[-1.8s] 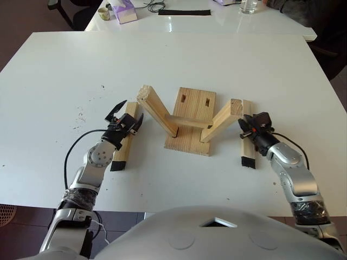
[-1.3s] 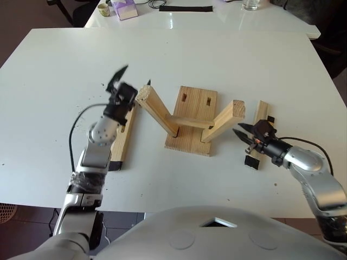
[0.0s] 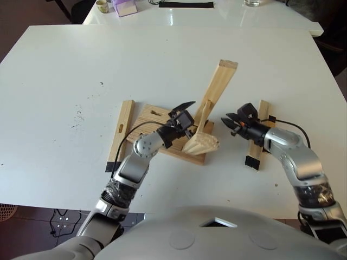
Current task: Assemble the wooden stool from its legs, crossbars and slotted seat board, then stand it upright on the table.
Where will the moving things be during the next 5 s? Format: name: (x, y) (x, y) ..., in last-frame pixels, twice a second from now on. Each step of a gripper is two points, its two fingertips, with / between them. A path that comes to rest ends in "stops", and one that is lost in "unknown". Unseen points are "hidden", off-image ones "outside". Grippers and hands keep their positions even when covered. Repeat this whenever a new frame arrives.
wooden seat board with two attached legs: (185, 125) (189, 117) (193, 109) (197, 101) (197, 104) (198, 107) (198, 110) stops
short wooden crossbar with black ends: (269, 134) (269, 134) (269, 134) (269, 134) (269, 134) (269, 134) (269, 134) (269, 134) (268, 133) (272, 113) (279, 79)
left gripper: (196, 101)/(208, 120) (187, 98)/(196, 118) (179, 96)/(184, 115) (170, 93)/(172, 113) (152, 90)/(160, 107) (134, 86)/(149, 102) (115, 83)/(137, 97) (122, 84)/(143, 97) (128, 84)/(148, 97) (127, 77)/(149, 90) (121, 64)/(146, 76)
right gripper: (221, 118)/(226, 114) (218, 116)/(223, 111) (216, 113)/(220, 109) (214, 111)/(218, 107) (234, 116)/(237, 112) (254, 121)/(256, 118) (274, 126)/(275, 123) (269, 129)/(272, 127) (265, 133)/(268, 130) (267, 116)/(272, 113) (273, 85)/(282, 82)

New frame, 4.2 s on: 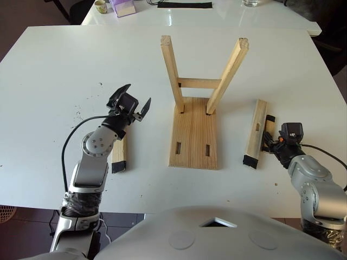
short wooden crossbar with black ends: (268, 133) (275, 99) (281, 65) (253, 51) (219, 70) (208, 87) (202, 94) (181, 98) (134, 107) (103, 116) (102, 120)
left gripper: (131, 84)/(151, 97) (124, 72)/(148, 84) (118, 60)/(145, 71) (164, 49)/(188, 74) (209, 60)/(223, 98) (216, 74)/(223, 103) (213, 88)/(217, 107) (189, 93)/(193, 107) (142, 103)/(145, 116) (111, 113)/(112, 124) (110, 118)/(110, 128)
right gripper: (263, 134)/(266, 131) (269, 104)/(276, 101) (276, 73)/(286, 70) (256, 70)/(263, 58) (229, 92)/(232, 74) (219, 105)/(220, 88) (215, 111)/(215, 93) (222, 111)/(224, 92) (232, 117)/(239, 100) (237, 122)/(246, 107) (235, 126)/(244, 111)

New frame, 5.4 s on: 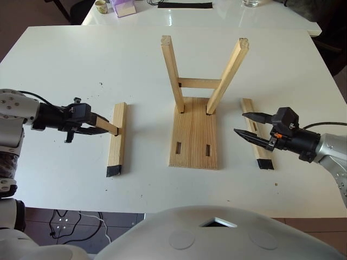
slotted wooden leg with black tip: (117, 139) (120, 136) (129, 133) (135, 131) (136, 131) (134, 133) stops
short wooden crossbar with black ends: (101, 123) (113, 120) (121, 117) (128, 115) (128, 116) (123, 120) (122, 120) (122, 120) (122, 120) (122, 118) (126, 120)
left gripper: (110, 122)/(110, 131) (120, 119)/(120, 128) (127, 115)/(128, 125) (135, 114)/(139, 124) (138, 112)/(146, 123) (135, 103)/(144, 115) (132, 72)/(142, 87) (133, 61)/(143, 77) (131, 64)/(141, 79) (139, 82)/(148, 98) (154, 148)/(160, 162)

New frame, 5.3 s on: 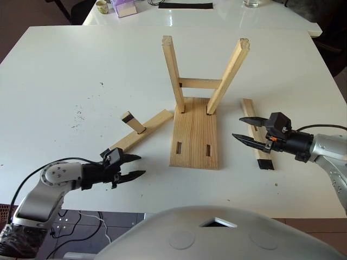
slotted wooden leg with black tip: (137, 134) (137, 135) (137, 134) (137, 133) (133, 131) (133, 131) (136, 131) (137, 130) (134, 125) (116, 75) (146, 23)
short wooden crossbar with black ends: (133, 122) (130, 120) (129, 118) (132, 120) (125, 114) (126, 114) (131, 117) (131, 118) (128, 111) (82, 61) (108, 1)
left gripper: (142, 158)/(146, 171) (121, 123)/(130, 140) (124, 127)/(133, 141) (130, 129)/(137, 140) (127, 122)/(131, 125) (124, 121)/(133, 132) (126, 122)/(137, 135) (129, 125)/(139, 138) (126, 124)/(136, 134) (102, 84)/(117, 90) (131, 31)/(148, 47)
right gripper: (232, 134)/(239, 119) (233, 136)/(240, 121) (233, 134)/(240, 120) (233, 133)/(240, 118) (233, 133)/(240, 118) (233, 133)/(240, 119) (232, 135)/(239, 120) (232, 136)/(239, 121) (231, 136)/(238, 122) (234, 108)/(243, 91) (232, 82)/(235, 47)

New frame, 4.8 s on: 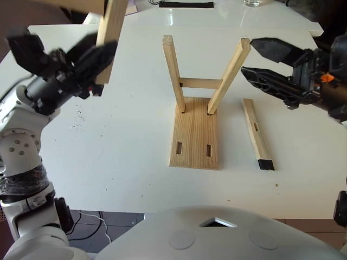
slotted wooden leg with black tip: (113, 19) (194, 30) (226, 36) (258, 42) (269, 57) (260, 96) (248, 124) (242, 127) (247, 134) (236, 128) (234, 130)
short wooden crossbar with black ends: (62, 1) (176, 1) (163, 21) (149, 42) (182, 61) (201, 102) (201, 128) (197, 128) (200, 136) (193, 131) (192, 133)
left gripper: (101, 32)/(117, 41) (176, 29)/(195, 55) (185, 54)/(201, 81) (194, 80)/(206, 107) (166, 100)/(175, 118) (155, 109)/(162, 122) (155, 107)/(162, 121) (155, 103)/(163, 117) stops
right gripper: (241, 68)/(250, 42) (218, 102)/(212, 53) (213, 96)/(209, 54) (208, 90)/(206, 54) (224, 95)/(225, 67) (231, 122)/(232, 100) (227, 141)/(227, 123) (222, 143)/(222, 125) (226, 149)/(226, 132) (218, 143)/(217, 126) (220, 146)/(219, 128)

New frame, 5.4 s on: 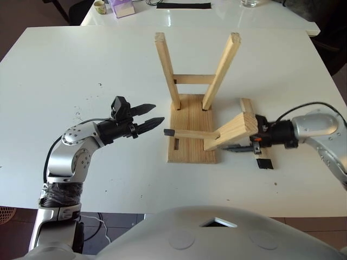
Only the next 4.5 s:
wooden seat board with two attached legs: (193, 106) (196, 109) (194, 109) (200, 108) stops
slotted wooden leg with black tip: (233, 132) (232, 139) (230, 139) (246, 132) stops
slotted wooden leg with black tip: (256, 134) (256, 134) (256, 134) (256, 134) (253, 130) (291, 39) (221, 39) (195, 39) (187, 34) (155, 14)
short wooden crossbar with black ends: (191, 134) (191, 138) (190, 137) (203, 135) stops
left gripper: (156, 106)/(165, 118) (153, 110)/(163, 121) (147, 143)/(157, 154) (166, 147)/(176, 161) (129, 110)/(142, 119) (155, 18)/(186, 32) (201, 12)/(219, 56) (214, 18)/(224, 61) (219, 22)/(224, 55) (157, 0)/(171, 15)
right gripper: (221, 148)/(220, 130) (244, 148)/(247, 123) (255, 143)/(271, 128) (252, 153)/(267, 143) (255, 145)/(269, 138) (283, 64)/(296, 49) (262, 91)/(269, 63) (250, 100)/(256, 69) (243, 99)/(248, 67) (261, 81)/(266, 55)

